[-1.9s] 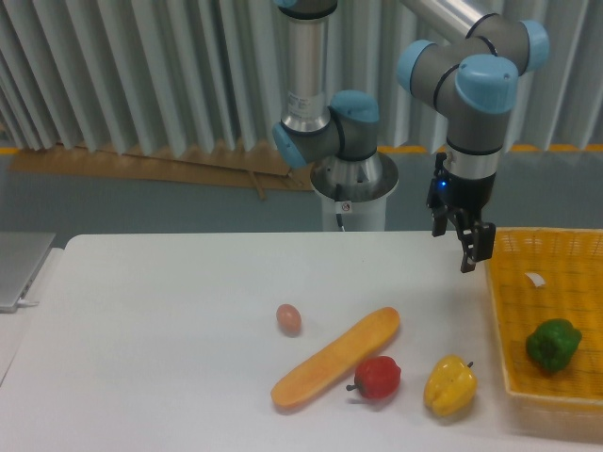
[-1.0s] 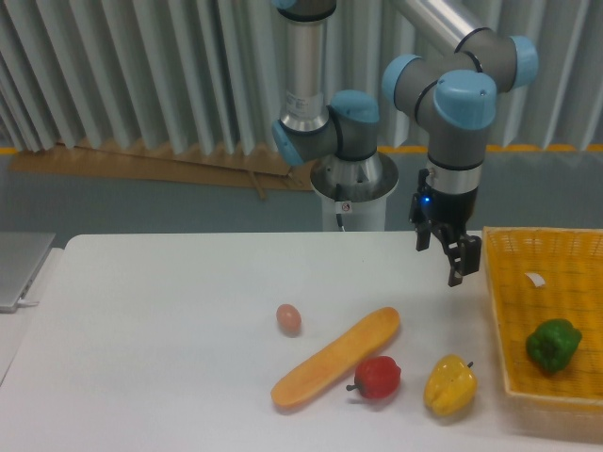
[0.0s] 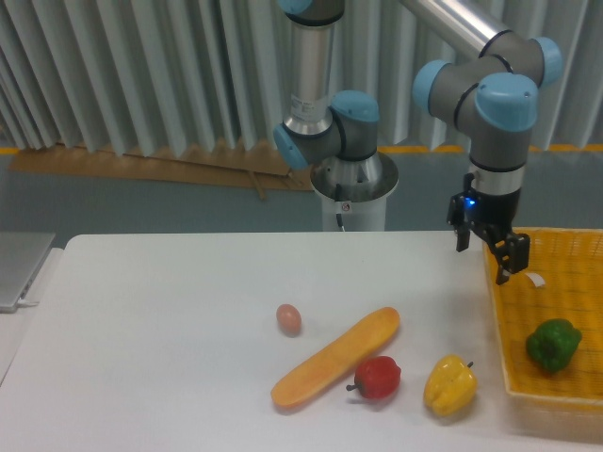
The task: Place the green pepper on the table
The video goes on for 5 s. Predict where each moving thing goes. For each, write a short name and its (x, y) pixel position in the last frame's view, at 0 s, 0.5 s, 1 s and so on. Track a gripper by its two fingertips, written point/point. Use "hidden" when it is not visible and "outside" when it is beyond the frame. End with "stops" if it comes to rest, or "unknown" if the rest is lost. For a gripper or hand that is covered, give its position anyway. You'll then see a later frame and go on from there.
gripper: (497, 281)/(461, 251) (536, 290)/(495, 262) (551, 295)/(508, 268) (572, 316)/(526, 289) (582, 341)/(536, 313) (591, 353)/(543, 325) (582, 323)/(539, 295) (569, 336)/(525, 308) (584, 334)/(538, 308) (581, 345)/(535, 317) (572, 355)/(527, 326)

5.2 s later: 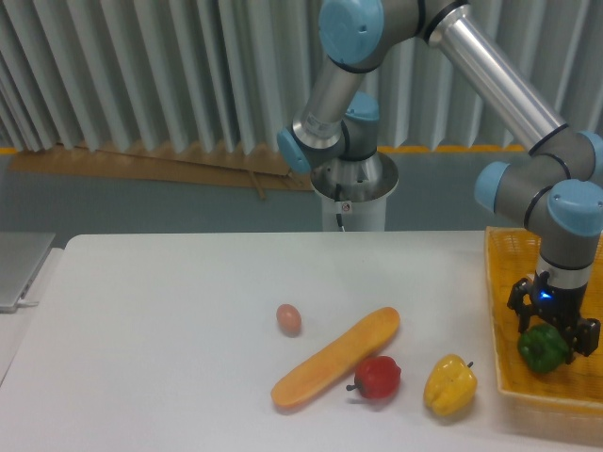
green bell pepper: (544, 348) (545, 349) (542, 338) (519, 321) (488, 310) (465, 303) (458, 311) (450, 318) (447, 329) (445, 333) (444, 335)
gripper: (569, 359)/(524, 330) (560, 357)/(533, 339) (562, 349)/(543, 337) (531, 325)/(512, 312) (491, 324)/(473, 310) (474, 312)/(457, 298) (461, 308)/(450, 292) (458, 326)/(446, 309) (457, 340)/(446, 323) (452, 341)/(440, 324) (459, 346)/(439, 320)

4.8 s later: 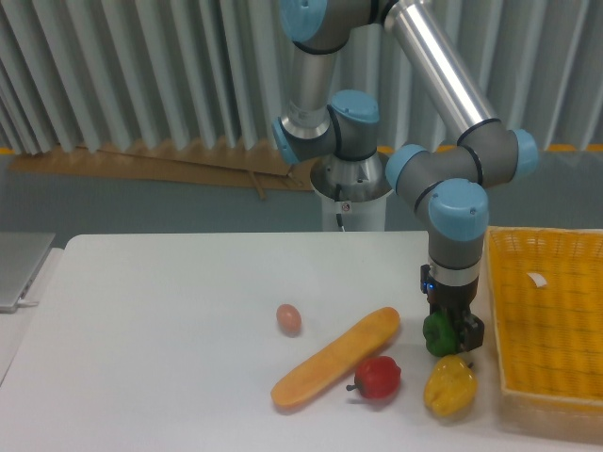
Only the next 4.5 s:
gripper: (456, 343)/(441, 323) (466, 351)/(436, 314) (475, 346)/(443, 311) (455, 294)/(426, 258) (411, 258)/(398, 219) (378, 251)/(375, 211) (409, 250)/(395, 212) (419, 257)/(403, 220) (420, 242)/(404, 206) unknown

